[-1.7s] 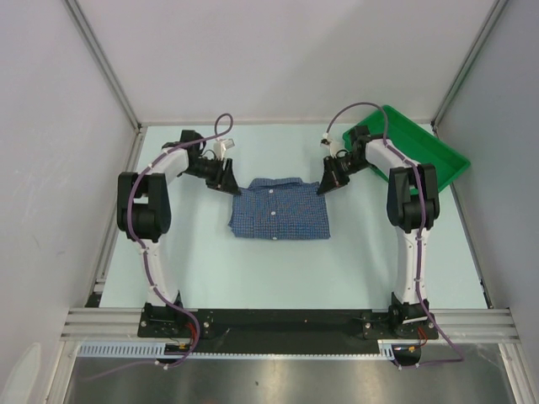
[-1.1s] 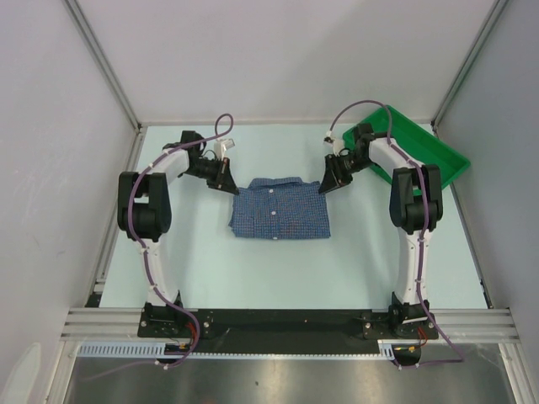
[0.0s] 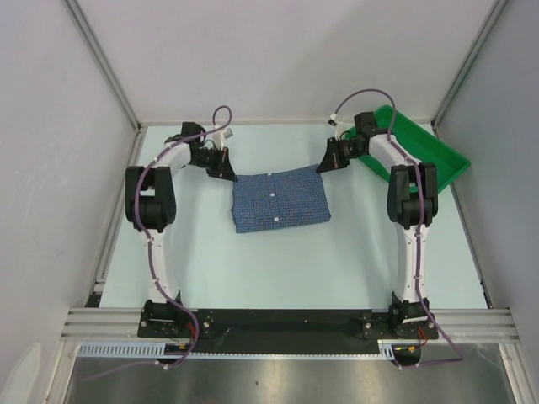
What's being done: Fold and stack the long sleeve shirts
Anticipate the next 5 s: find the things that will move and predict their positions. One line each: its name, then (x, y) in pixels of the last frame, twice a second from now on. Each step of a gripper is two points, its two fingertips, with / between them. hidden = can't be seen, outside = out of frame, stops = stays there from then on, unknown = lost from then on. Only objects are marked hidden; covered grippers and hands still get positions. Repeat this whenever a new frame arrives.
blue checked shirt: (280, 199) (277, 203) (276, 206) (275, 206) (277, 207) (279, 207) (278, 208) (278, 208) (276, 207) (273, 207) (271, 207)
robot's left gripper: (237, 179)/(237, 179) (222, 193)/(234, 192) (224, 208)/(236, 207) (229, 204)/(239, 203) (235, 213)/(242, 211) (236, 232)/(239, 230) (232, 233)/(238, 229) (233, 162)/(245, 168) (244, 182)/(248, 185) (236, 177)/(236, 177) (232, 187)/(232, 187)
robot's right gripper: (317, 172)/(317, 172) (314, 188)/(314, 188) (315, 196)/(322, 197) (289, 168)/(292, 167) (279, 194)/(280, 194) (278, 195)/(279, 195) (277, 181)/(285, 179) (319, 175)/(327, 174) (310, 181)/(310, 181) (303, 170)/(303, 170) (300, 179)/(300, 179)

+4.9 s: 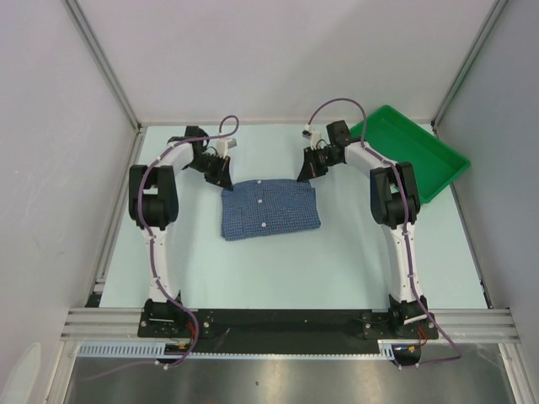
blue checked shirt: (269, 209) (275, 203) (280, 203) (280, 203) (280, 203) (280, 203) (280, 203) (280, 203) (280, 203) (279, 205) (281, 214)
robot's left gripper: (232, 189)/(232, 189) (240, 177)/(240, 177) (237, 178)/(243, 180) (262, 210)/(271, 214) (256, 231)/(263, 221) (260, 199)/(267, 197) (258, 187)/(265, 177) (213, 180)/(225, 173) (166, 169)/(187, 164) (162, 178)/(184, 174) (187, 194)/(203, 190)
robot's right gripper: (299, 180)/(299, 180) (310, 170)/(310, 170) (319, 175)/(324, 174) (289, 191)/(299, 192) (299, 215)/(306, 225) (297, 186)/(306, 193) (299, 175)/(307, 184) (300, 158)/(313, 158) (233, 230)/(237, 219) (238, 227)/(239, 226) (280, 264)/(280, 264)

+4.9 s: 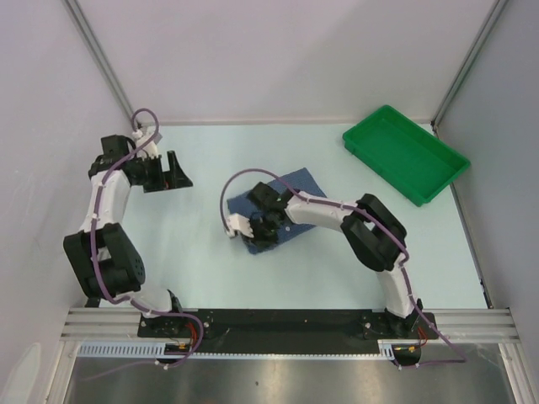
blue checked shirt: (279, 210) (290, 224) (297, 234) stops
robot's left gripper: (172, 187)/(192, 184) (237, 217)/(248, 212) (261, 228)/(268, 223) (264, 228)/(271, 224) (234, 225)/(249, 218) (204, 230)/(221, 219) (196, 235)/(215, 221) (195, 235)/(214, 221) (216, 234)/(234, 224) (257, 228)/(269, 222) (273, 225)/(281, 220)
robot's right gripper: (259, 251)/(259, 251) (336, 286)/(325, 271) (323, 220)/(327, 209) (318, 226)/(323, 219) (302, 217)/(309, 209) (264, 223)/(269, 211) (256, 212)/(265, 205) (262, 216)/(268, 212) (267, 212)/(267, 212) (268, 208)/(268, 208) (269, 205)/(269, 205)

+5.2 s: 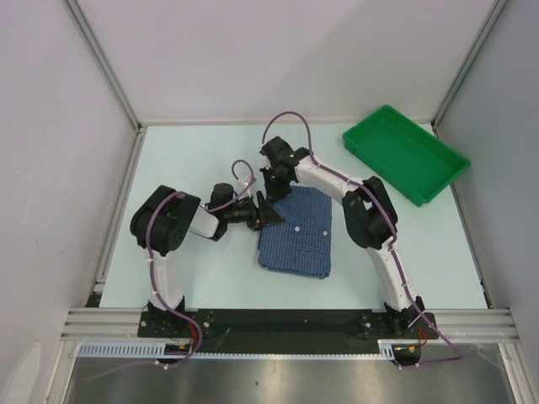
blue checked shirt: (296, 232) (278, 231) (223, 186) (198, 168) (232, 199) (247, 206) (254, 205) (272, 203) (266, 226) (255, 257) (256, 258)
robot's left gripper: (278, 225)/(285, 220) (276, 230)/(276, 229) (225, 187)/(226, 188) (195, 165)/(196, 167) (256, 202)/(264, 210) (255, 178)/(276, 187) (199, 188)/(219, 186) (197, 198)/(215, 199) (195, 213)/(212, 212) (187, 221)/(204, 218) (197, 228)/(209, 227)
robot's right gripper: (269, 203)/(269, 203) (264, 196)/(283, 195) (291, 172)/(315, 172) (303, 181)/(326, 185) (306, 194)/(322, 204) (299, 199)/(313, 214) (269, 214)/(273, 219) (298, 205)/(298, 205) (287, 209)/(287, 209) (266, 234)/(266, 234) (268, 215)/(265, 198)

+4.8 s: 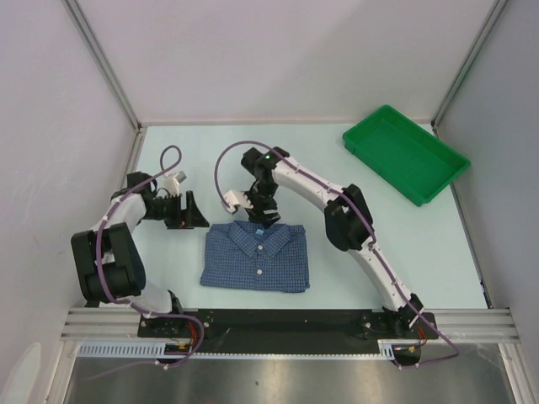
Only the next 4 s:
blue checked shirt: (256, 258) (256, 258) (256, 257) (258, 246) (266, 191) (274, 153) (277, 144) stops
robot's left gripper: (194, 226)/(208, 224) (203, 239)/(214, 240) (207, 242)/(216, 242) (217, 238)/(217, 238) (220, 175)/(220, 175) (239, 137)/(239, 137) (237, 133)/(239, 133) (209, 110)/(231, 112) (190, 121)/(216, 128)
robot's right gripper: (266, 228)/(257, 213) (310, 218)/(324, 221) (298, 236)/(311, 243) (298, 236)/(298, 236) (300, 171)/(300, 171) (313, 141)/(313, 141) (310, 129)/(315, 129) (313, 105)/(334, 103) (335, 123)/(358, 116)

